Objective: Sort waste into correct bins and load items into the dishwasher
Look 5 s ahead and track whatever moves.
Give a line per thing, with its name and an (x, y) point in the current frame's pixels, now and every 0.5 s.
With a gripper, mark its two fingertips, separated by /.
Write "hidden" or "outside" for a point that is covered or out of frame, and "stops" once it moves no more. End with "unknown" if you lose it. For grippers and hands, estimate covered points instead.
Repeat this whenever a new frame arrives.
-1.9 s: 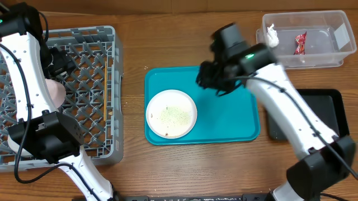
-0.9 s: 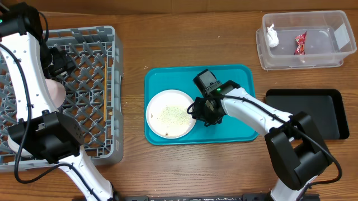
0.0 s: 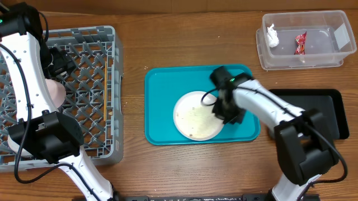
white plate: (199, 116) (203, 116) (203, 116) (203, 116) (205, 116) (215, 114) (243, 108) (271, 87) (294, 95) (305, 96) (312, 97)
pile of white rice: (200, 119) (204, 120) (204, 120) (204, 120) (206, 120) (216, 119) (242, 114) (268, 94) (297, 103) (308, 110) (310, 116)
robot's right gripper: (225, 119)/(229, 120) (204, 92)/(220, 94) (164, 116)/(183, 112) (175, 123)/(180, 122) (181, 123)/(181, 123) (193, 117)/(193, 117) (220, 107)/(220, 107) (249, 76)/(249, 76) (284, 73)/(284, 73) (301, 71)/(301, 71) (318, 72)/(318, 72)

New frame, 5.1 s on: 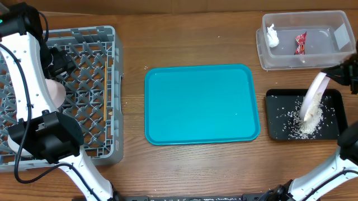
white plate: (314, 97) (313, 96) (313, 94) (319, 87) (302, 80) (279, 73) (190, 86) (149, 120) stops
robot's left gripper: (41, 88)/(70, 74) (41, 88)/(70, 74) (41, 88)/(70, 74) (41, 88)/(70, 74) (41, 88)/(70, 74) (41, 88)/(70, 74) (41, 88)/(70, 74) (41, 88)/(70, 74) (41, 88)/(70, 74) (41, 88)/(70, 74) (105, 73)/(123, 57)
robot's right gripper: (322, 72)/(322, 72) (333, 71)/(333, 71) (324, 76)/(324, 76) (331, 69)/(331, 69) (330, 64)/(330, 64) (287, 57)/(287, 57) (178, 81)/(179, 81) (165, 94)/(171, 94) (203, 66)/(232, 76) (318, 50)/(337, 77) (338, 54)/(355, 83)

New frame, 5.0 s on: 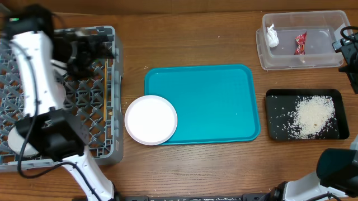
white plate: (150, 120) (150, 120) (150, 120) (150, 120) (154, 111) (139, 52) (104, 30) (103, 53) (107, 63) (109, 68) (109, 68)
robot's left gripper: (105, 73)/(123, 57) (172, 103)/(191, 105) (176, 114)/(187, 115) (172, 122)/(178, 122) (177, 114)/(177, 114) (163, 41)/(163, 41) (113, 26)/(114, 26) (104, 46)/(104, 46) (93, 56)/(98, 42) (92, 75)/(103, 59) (122, 141)/(142, 135)

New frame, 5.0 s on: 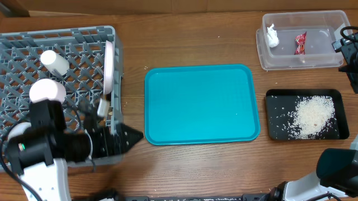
robot's left gripper: (121, 138)/(141, 132) (110, 154)/(136, 146) (145, 120)/(162, 142) (142, 114)/(164, 132) (121, 116)/(147, 120) (115, 118)/(144, 123) (110, 116)/(139, 121) stops
robot's right gripper: (338, 54)/(355, 83) (338, 54)/(355, 83) (338, 54)/(355, 83) (338, 54)/(355, 83) (338, 54)/(355, 83) (338, 54)/(355, 83) (338, 54)/(355, 83) (338, 54)/(355, 83) (338, 54)/(355, 83) (338, 54)/(355, 83) outside

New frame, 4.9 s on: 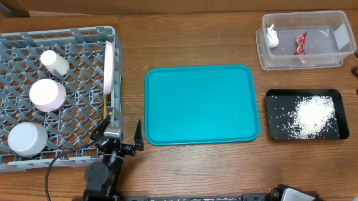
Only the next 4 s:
robot's right gripper: outside (344, 42)/outside (286, 90)/(304, 103) (278, 107)/(294, 115) (278, 107)/(295, 116) (271, 108)/(300, 110) (266, 112)/(296, 113) stops

